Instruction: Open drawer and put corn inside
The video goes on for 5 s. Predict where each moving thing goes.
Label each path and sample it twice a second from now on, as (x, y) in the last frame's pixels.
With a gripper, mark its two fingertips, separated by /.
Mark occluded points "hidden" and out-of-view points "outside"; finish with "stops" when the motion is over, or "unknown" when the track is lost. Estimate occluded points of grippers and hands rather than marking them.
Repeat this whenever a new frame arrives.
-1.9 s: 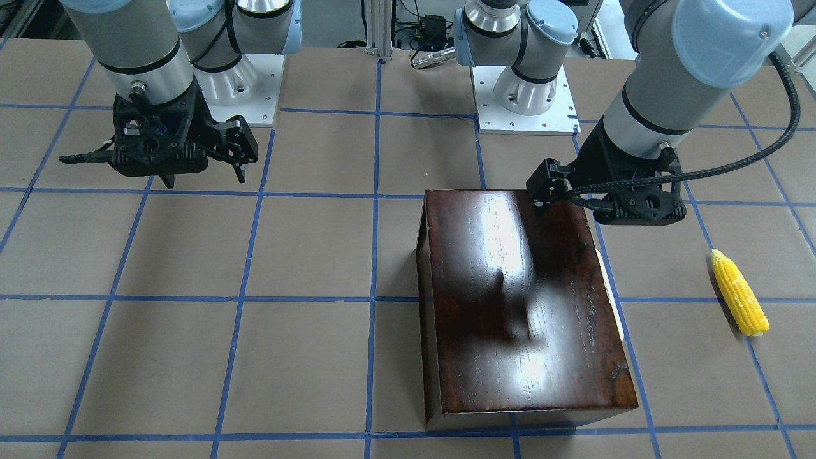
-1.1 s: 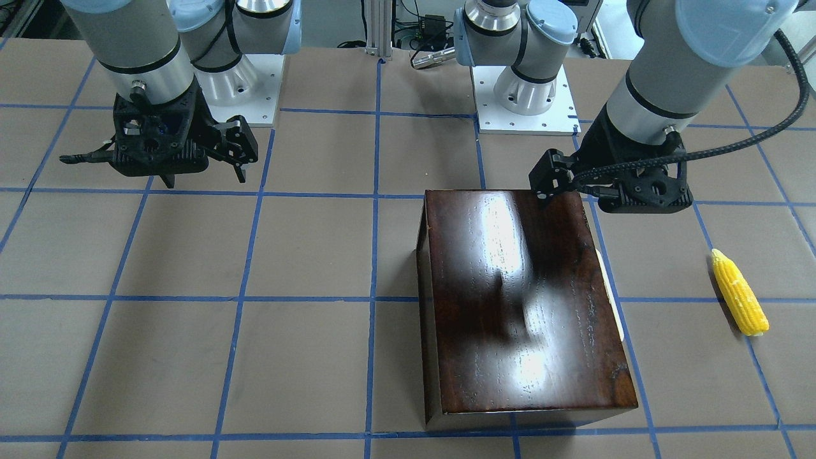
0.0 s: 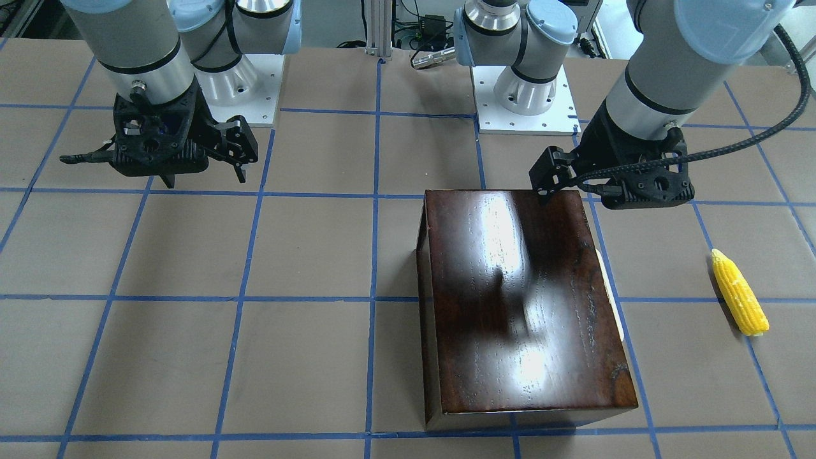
robot's left gripper: (600, 197)/(541, 200) (600, 197)/(541, 200) (599, 197)/(540, 200) (620, 199)/(561, 204) (670, 215)/(612, 219) (714, 233)/(663, 235) (722, 261)/(675, 254) (695, 285)/(653, 275) (670, 300)/(633, 289) (650, 313)/(615, 299) (644, 319)/(610, 305)

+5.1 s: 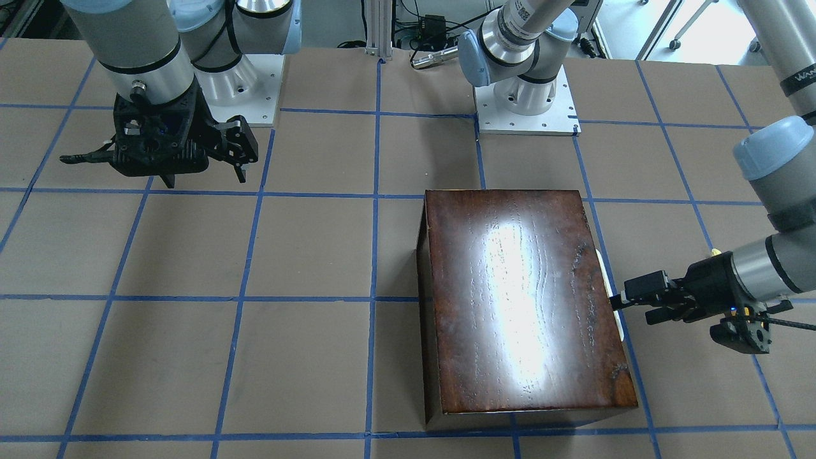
wooden drawer with white handle: (522, 303) (522, 303) (523, 303) (526, 303) (528, 303) (535, 303) (544, 303) (554, 303) (563, 303) (569, 303) (578, 303)
robot's left gripper: (643, 319)/(609, 305) (634, 317)/(601, 304) (634, 316)/(601, 304) (640, 318)/(605, 306) (647, 321)/(611, 309) (658, 321)/(621, 308) (664, 322)/(625, 309) (674, 322)/(635, 309) (682, 320)/(645, 308) (688, 318)/(651, 307) (695, 318)/(658, 306)

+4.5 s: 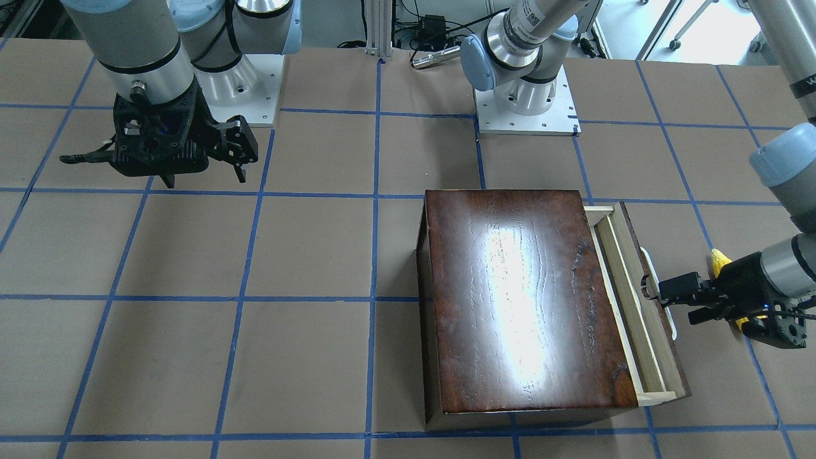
wooden drawer with white handle: (570, 303) (579, 303) (588, 303) (594, 303) (599, 303) stops
robot's left gripper: (689, 318)/(652, 306) (695, 318)/(659, 306) (707, 323)/(670, 310) (711, 324)/(673, 310) (716, 323)/(679, 309) (723, 317)/(686, 304) (760, 298)/(720, 287) (778, 283)/(737, 282) (773, 294)/(733, 296) (763, 306)/(724, 308) (756, 310)/(724, 311)

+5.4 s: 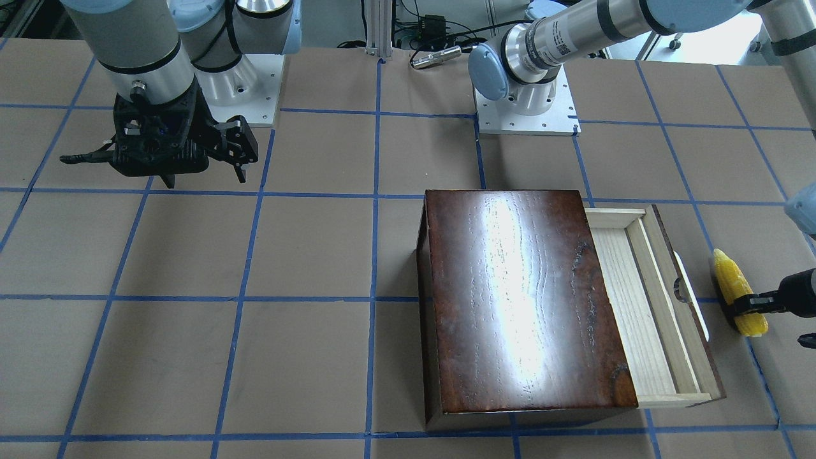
yellow corn cob: (739, 293) (771, 285) (796, 277) (754, 281) (711, 285) (676, 290) (658, 296) (641, 302) (636, 309) stops
robot's left gripper: (750, 311)/(733, 312) (781, 309)/(768, 308) (814, 296)/(799, 294) (789, 287)/(772, 283) (717, 303)/(701, 301) (681, 311)/(667, 309) (654, 318)/(641, 315) (641, 322)/(628, 319) (651, 324)/(617, 318) (668, 319)/(620, 309) (675, 282)/(620, 276)

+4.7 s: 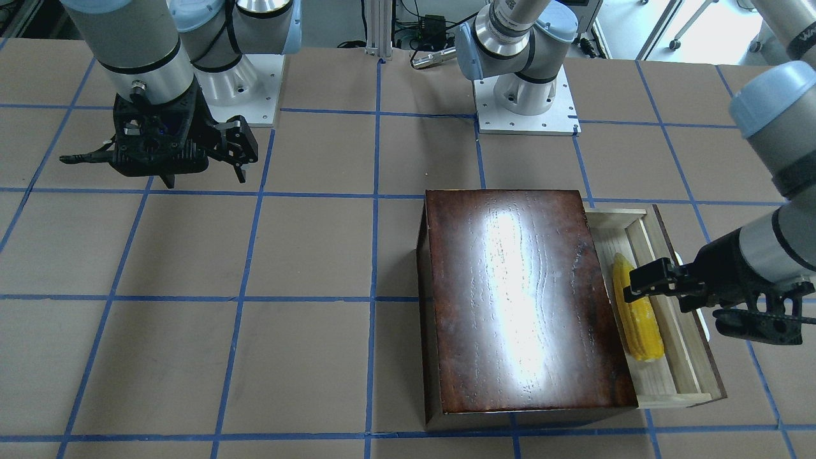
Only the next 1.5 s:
robot's left gripper: (675, 310)/(624, 301) (662, 266)/(605, 263) (602, 234)/(541, 232) (597, 214)/(535, 212)

